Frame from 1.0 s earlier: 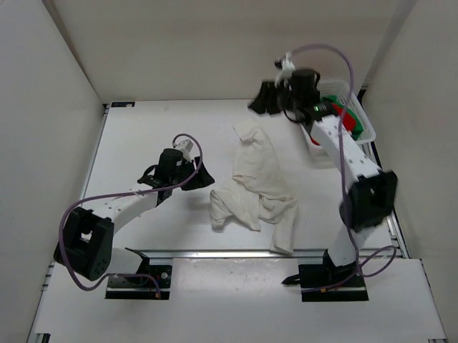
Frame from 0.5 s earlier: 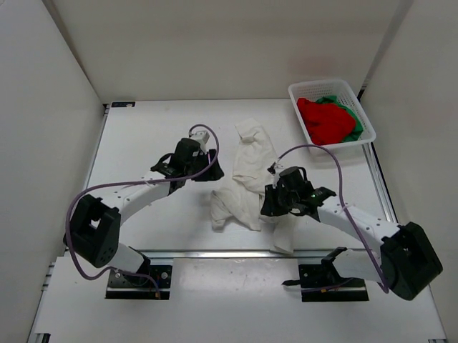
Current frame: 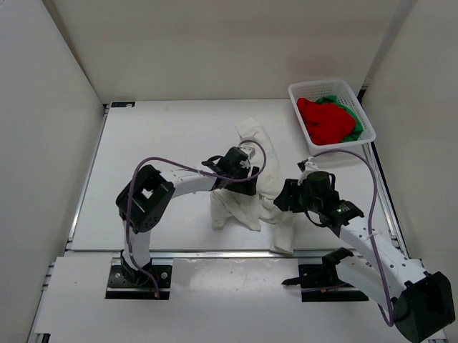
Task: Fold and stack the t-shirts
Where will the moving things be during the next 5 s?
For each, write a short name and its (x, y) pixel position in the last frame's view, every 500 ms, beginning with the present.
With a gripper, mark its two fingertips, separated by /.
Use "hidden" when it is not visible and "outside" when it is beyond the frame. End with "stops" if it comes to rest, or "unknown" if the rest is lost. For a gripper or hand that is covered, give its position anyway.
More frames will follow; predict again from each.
white t-shirt: (256, 187) (256, 187) (251, 185) (237, 172) (218, 152) (195, 142) (190, 154) (190, 154) (195, 138) (226, 94) (219, 136)
robot's left gripper: (238, 187)/(255, 192) (253, 178)/(255, 179) (247, 151)/(247, 151) (220, 119)/(220, 119) (219, 113)/(219, 113) (193, 77)/(193, 77) (176, 109)/(176, 109) (177, 108)/(177, 108) (172, 81)/(172, 81) (142, 71)/(142, 71) (212, 67)/(212, 67)
robot's right gripper: (275, 201)/(286, 201) (278, 211)/(291, 212) (278, 210)/(291, 212) (256, 212)/(268, 211) (254, 196)/(256, 196) (247, 149)/(256, 146) (235, 176)/(246, 174) (230, 166)/(232, 166) (229, 94)/(231, 94) (229, 149)/(231, 147) (202, 226)/(203, 224)

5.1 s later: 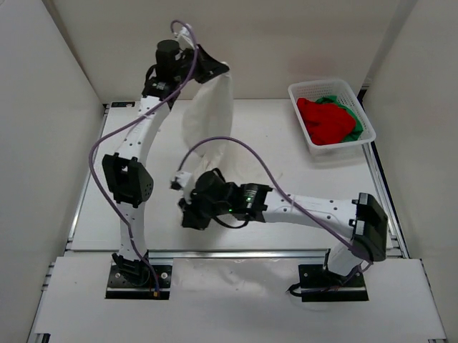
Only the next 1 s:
white t-shirt: (218, 144) (229, 162) (241, 179)
robot's left gripper: (225, 68)/(225, 68) (180, 128)/(186, 123) (217, 209)/(232, 209)
robot's right gripper: (183, 226)/(185, 223) (241, 167)/(245, 165) (269, 163)/(282, 164)

